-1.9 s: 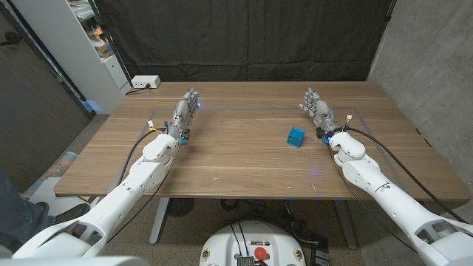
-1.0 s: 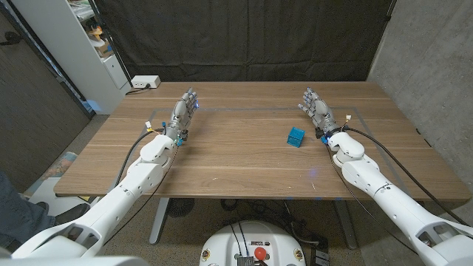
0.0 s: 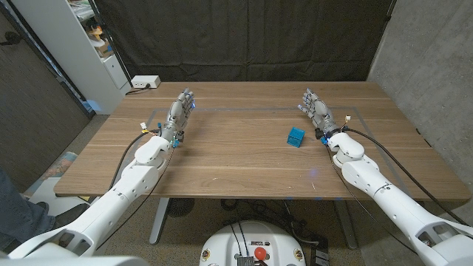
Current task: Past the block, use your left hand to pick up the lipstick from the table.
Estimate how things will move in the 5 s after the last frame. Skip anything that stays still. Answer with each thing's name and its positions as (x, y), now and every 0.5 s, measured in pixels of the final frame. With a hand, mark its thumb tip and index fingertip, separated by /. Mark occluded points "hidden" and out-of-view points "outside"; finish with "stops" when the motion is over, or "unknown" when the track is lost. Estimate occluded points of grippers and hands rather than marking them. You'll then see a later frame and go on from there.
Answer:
left robot hand: (191, 92)/(188, 89) (190, 92)/(186, 88) (188, 91)/(185, 88) (186, 91)/(182, 87) (184, 90)/(180, 86) (183, 90)/(179, 87) (182, 91)/(178, 88) (181, 91)/(177, 89) (180, 91)/(176, 89) (179, 91)/(175, 90) (177, 91)/(172, 91)

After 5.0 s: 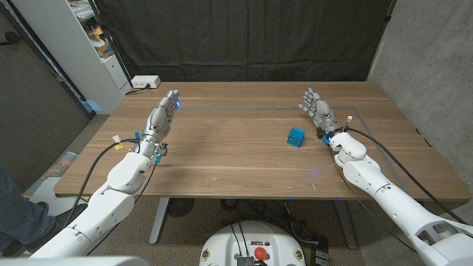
left robot hand: (177, 91)/(172, 91) (173, 91)/(169, 91) (169, 92)/(165, 93) (164, 94)/(161, 95) (160, 95)/(157, 96) (158, 96)/(155, 98) (156, 98)/(152, 100) (152, 101)/(149, 102) (147, 104)/(144, 106) (139, 108)/(136, 109) (132, 111)/(129, 112)

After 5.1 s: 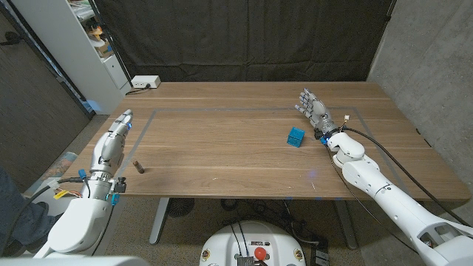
left robot hand: (130, 112)/(127, 112) (124, 115)/(122, 113) (117, 119)/(116, 114) (113, 122)/(111, 116) (108, 125)/(106, 119) (107, 128)/(104, 123) (105, 131)/(102, 126) (104, 134)/(99, 130) (106, 137)/(97, 131) (111, 140)/(97, 133) (117, 144)/(99, 135)

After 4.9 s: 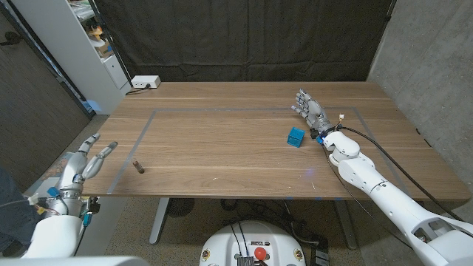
left robot hand: (116, 143)/(99, 134) (120, 147)/(101, 135) (124, 150)/(104, 136) (128, 152)/(108, 138) (131, 155)/(113, 140) (135, 158)/(117, 144) (139, 160)/(121, 147) (141, 162)/(124, 150) (142, 164)/(126, 151) (142, 164)/(128, 152) (141, 165)/(131, 153)

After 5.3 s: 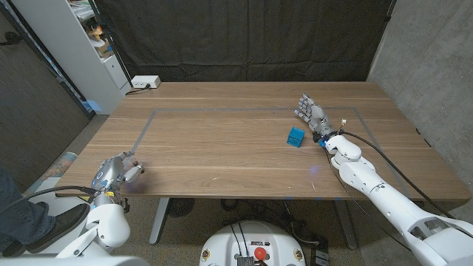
brown lipstick tube: (138, 167) (138, 167) (138, 167) (138, 167) (138, 167) (138, 167) (138, 166) (138, 165) (137, 164) (137, 162) (138, 158)
left robot hand: (141, 165)/(133, 153) (142, 166)/(135, 154) (143, 167)/(137, 156) (141, 167)/(136, 158) (138, 167)/(135, 161) (138, 167)/(136, 162) (138, 166)/(137, 161) (138, 164)/(137, 160) (138, 163)/(137, 159) (137, 162)/(137, 157) (137, 158)/(137, 154)

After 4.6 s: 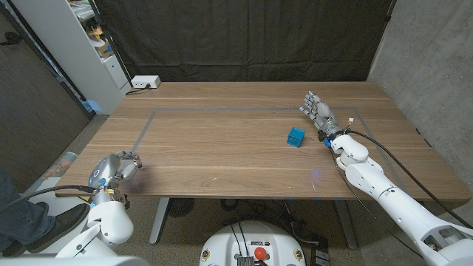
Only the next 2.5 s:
brown lipstick tube: (137, 161) (138, 157) (139, 152) (141, 147) (139, 143) (137, 137)
left robot hand: (137, 162)/(137, 157) (137, 157)/(137, 153) (138, 152)/(139, 148) (139, 148)/(140, 143) (137, 143)/(139, 139) (136, 138)/(136, 133)

